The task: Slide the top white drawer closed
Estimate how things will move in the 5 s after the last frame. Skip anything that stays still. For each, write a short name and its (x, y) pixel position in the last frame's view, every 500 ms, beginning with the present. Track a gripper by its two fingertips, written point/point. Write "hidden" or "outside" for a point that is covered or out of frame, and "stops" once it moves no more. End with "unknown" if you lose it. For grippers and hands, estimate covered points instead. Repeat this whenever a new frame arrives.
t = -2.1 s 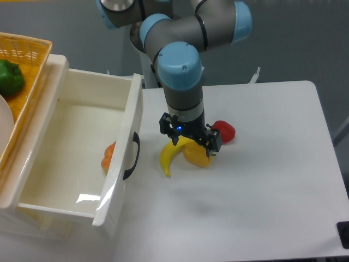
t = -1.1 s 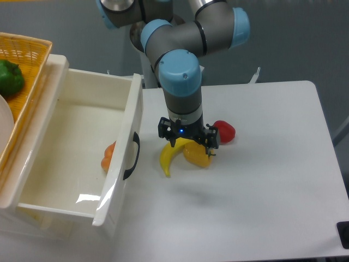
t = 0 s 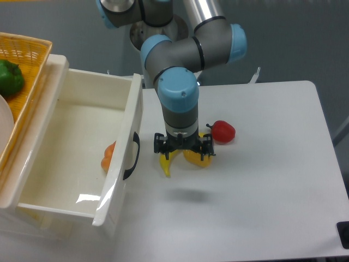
white drawer with black handle: (83, 151) (83, 151) (83, 151) (83, 151) (83, 151) (83, 151) (81, 148) (77, 148) (72, 150) (66, 150) (58, 149)
orange toy food: (112, 157) (112, 157) (112, 157) (112, 157) (112, 157) (112, 157) (109, 154) (106, 154) (100, 156) (94, 156) (88, 155)
gripper: (201, 157)/(170, 157) (198, 168)/(167, 167) (187, 170)/(158, 168) (182, 173)/(153, 171) (181, 173)/(151, 170) (176, 173)/(146, 170) (174, 173)/(144, 169) (171, 173)/(140, 169) (167, 174)/(136, 169) (161, 174)/(131, 169) (152, 174)/(122, 167)

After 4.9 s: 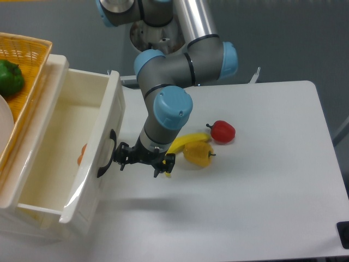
white drawer with black handle: (60, 149) (51, 147) (40, 144) (33, 143) (28, 142) (25, 142) (23, 141) stops
gripper: (155, 174)/(124, 168) (147, 174)/(116, 167) (133, 173)/(102, 165) (127, 172)/(96, 163) (122, 171)/(91, 161) (117, 170)/(87, 160) (117, 170)/(86, 160) (115, 170)/(85, 159) (115, 169)/(85, 158) (119, 169)/(89, 159) (142, 171)/(111, 160)

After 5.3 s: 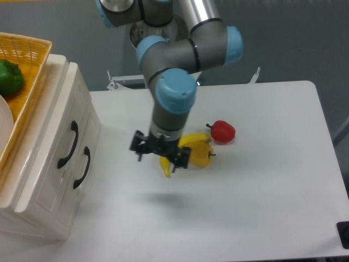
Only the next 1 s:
gripper: (171, 169)/(141, 159) (221, 161)/(191, 151) (250, 157)/(221, 142)

